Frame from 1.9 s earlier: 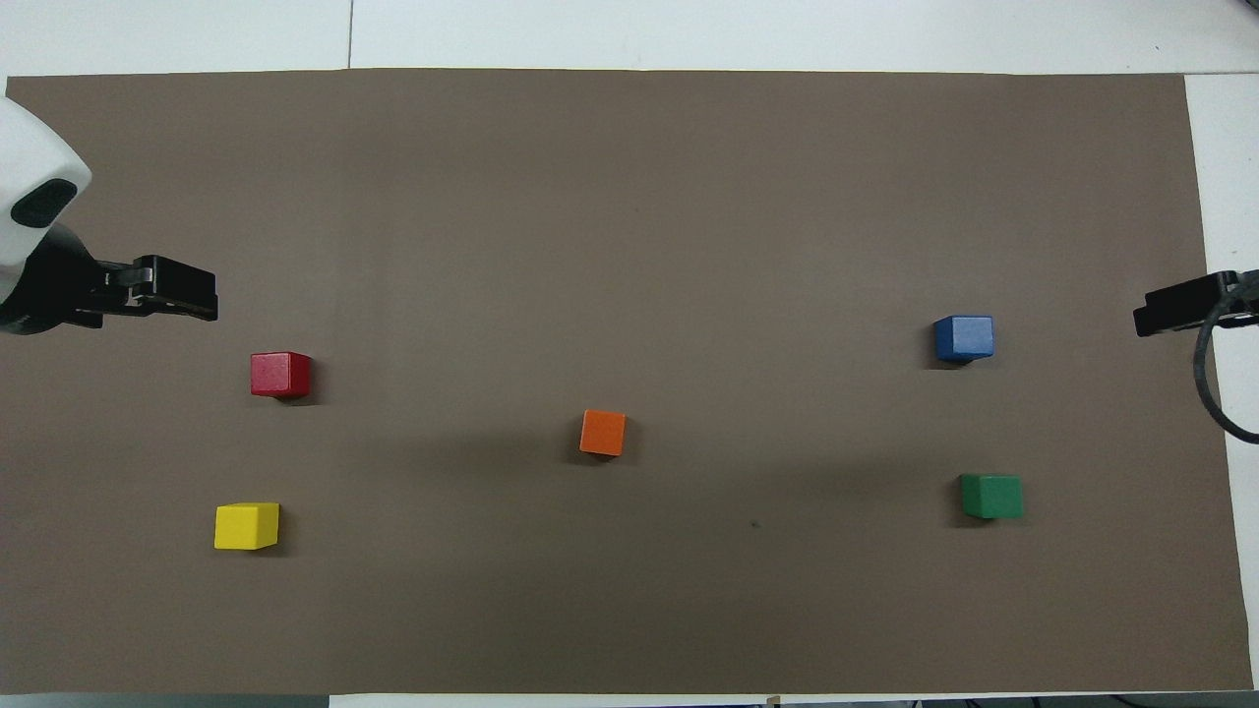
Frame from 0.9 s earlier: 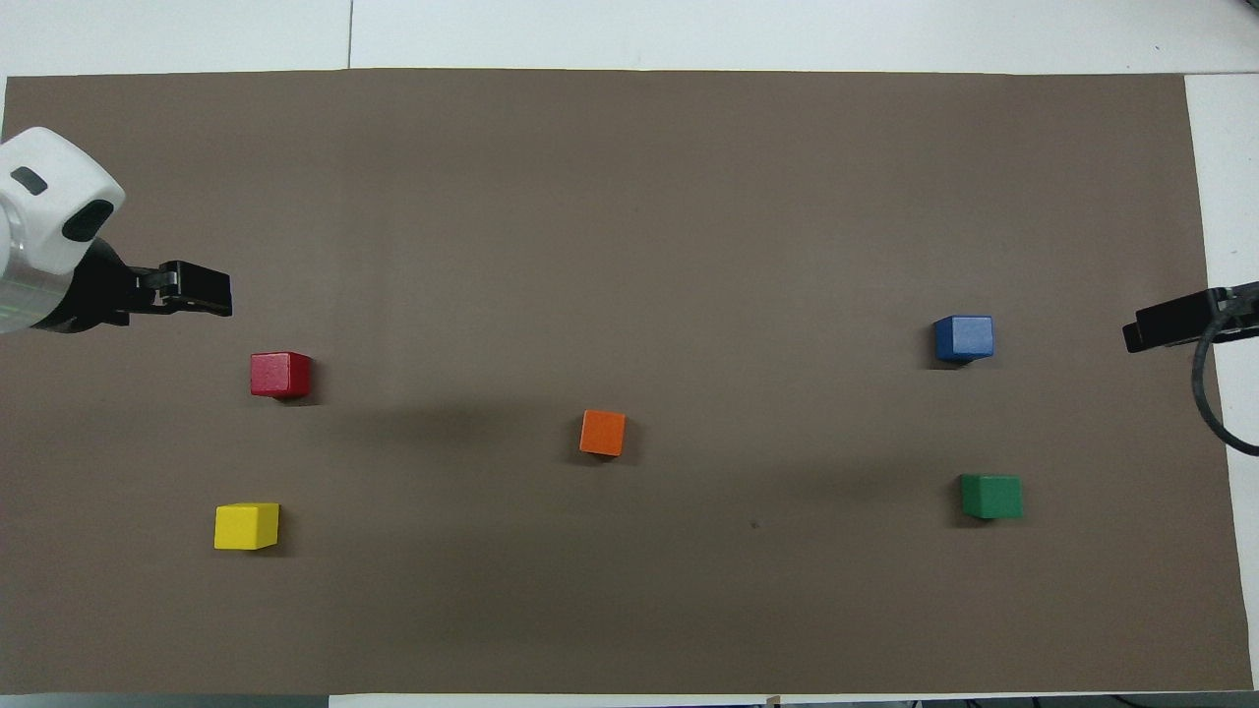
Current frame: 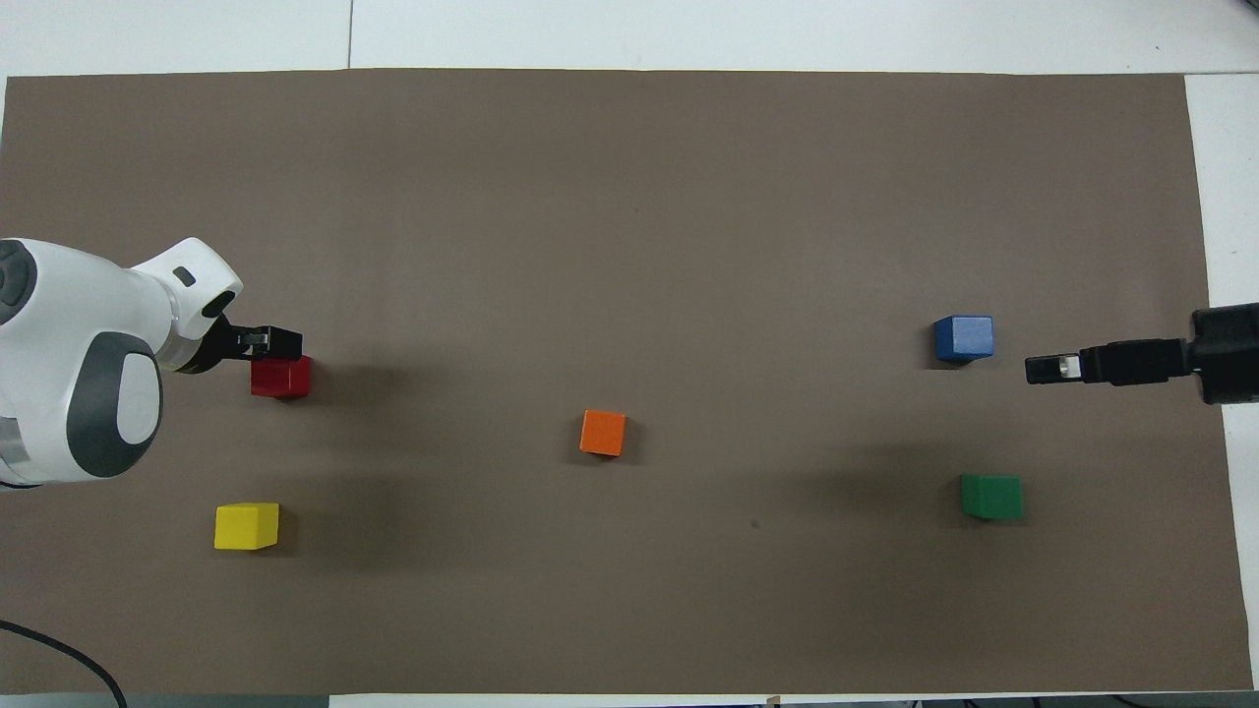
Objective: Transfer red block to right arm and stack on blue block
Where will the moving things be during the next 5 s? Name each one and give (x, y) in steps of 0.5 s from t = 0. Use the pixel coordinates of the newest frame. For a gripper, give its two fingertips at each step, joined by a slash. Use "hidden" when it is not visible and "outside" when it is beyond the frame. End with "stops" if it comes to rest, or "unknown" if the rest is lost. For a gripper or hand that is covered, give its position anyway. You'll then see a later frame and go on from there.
red block: (279, 374) (279, 374) (281, 370) (329, 364) (492, 403) (633, 422) (679, 439) (688, 454) (682, 456) (672, 453) (774, 415)
robot's left gripper: (291, 347)/(219, 349) (308, 372)/(239, 373) (302, 372)/(263, 379) (326, 331)/(284, 361) (506, 391)/(481, 453) (656, 374)/(668, 443) (660, 412)/(682, 472) (682, 425)/(703, 485) (674, 425)/(694, 484) (652, 414)/(682, 522) (518, 357)/(548, 479)
robot's right gripper: (1035, 372)/(1025, 370) (956, 379)/(989, 368) (903, 390)/(990, 374) (845, 399)/(954, 371) (736, 404)/(838, 379) (680, 420)/(768, 402) (638, 429)/(726, 412) (625, 433)/(703, 417) (634, 430)/(682, 420) (624, 431)/(667, 419) (717, 391)/(747, 372)

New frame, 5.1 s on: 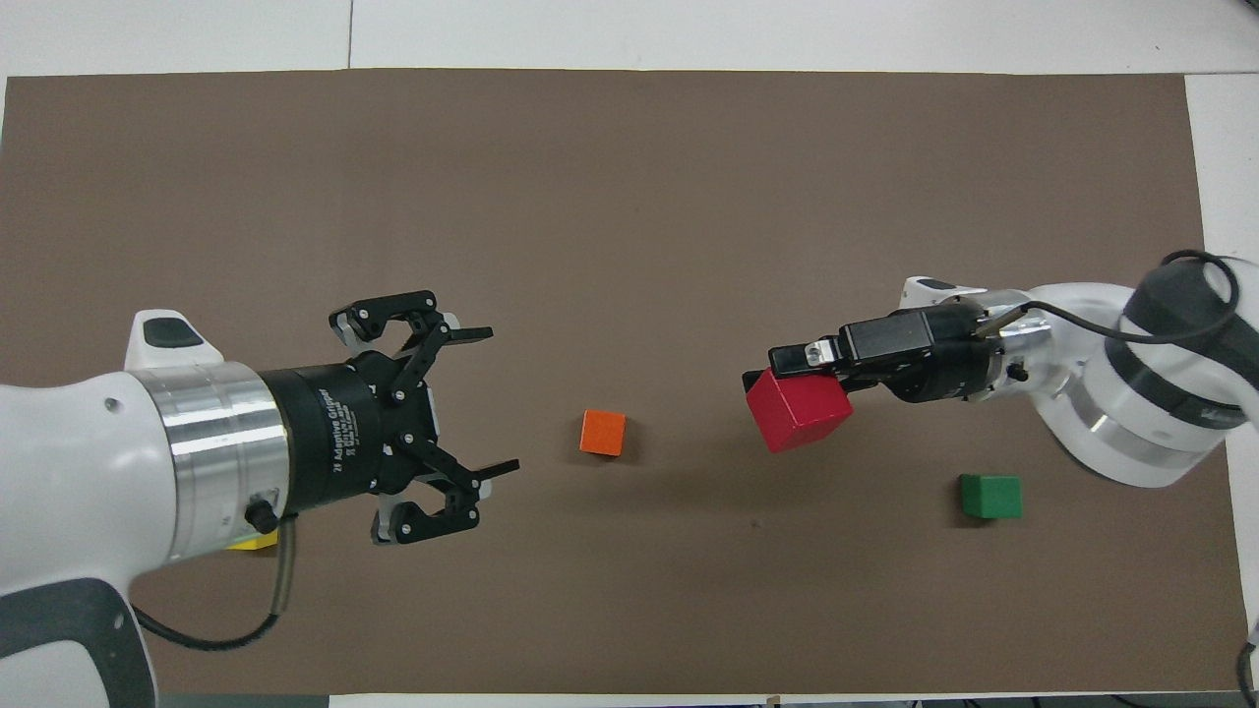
red block: (797, 407) (898, 412) (973, 405) (1007, 352) (1001, 330) (984, 329) stops
robot's left gripper: (487, 340)/(514, 461) (351, 334)/(337, 440) (288, 363)/(209, 418) (267, 357)/(175, 382) (271, 355)/(178, 376) (253, 333)/(156, 346) (203, 313)/(99, 312) (211, 305)/(106, 299) (208, 321)/(102, 315) stops
robot's right gripper: (746, 386)/(771, 366) (875, 391)/(867, 382) (1015, 362)/(973, 362) (1040, 304)/(989, 310) (1009, 300)/(962, 307) (997, 303)/(953, 308) (994, 304)/(951, 309) (1003, 303)/(960, 305) (1004, 302)/(954, 303) (1022, 298)/(948, 300) (1124, 264)/(1032, 278)

